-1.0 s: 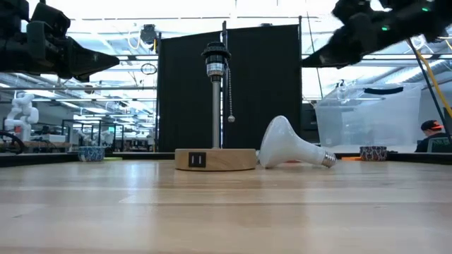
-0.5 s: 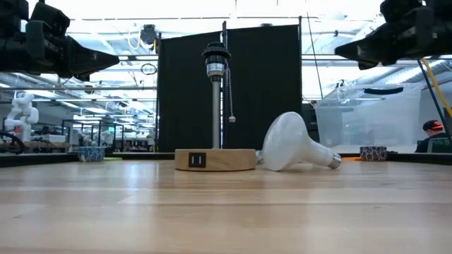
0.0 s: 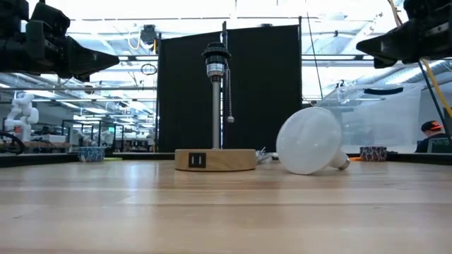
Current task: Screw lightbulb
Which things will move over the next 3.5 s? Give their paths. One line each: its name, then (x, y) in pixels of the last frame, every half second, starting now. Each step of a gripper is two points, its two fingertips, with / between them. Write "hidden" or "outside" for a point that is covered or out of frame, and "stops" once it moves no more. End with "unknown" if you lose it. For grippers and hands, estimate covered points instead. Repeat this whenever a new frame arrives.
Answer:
white light bulb: (311, 142) (338, 140) (364, 140) (390, 141) (411, 142) (428, 143) (435, 144) (439, 144)
robot's right gripper: (357, 46)/(357, 46) (357, 45)/(357, 45) (357, 58)/(357, 58) (352, 62)/(352, 62) stops

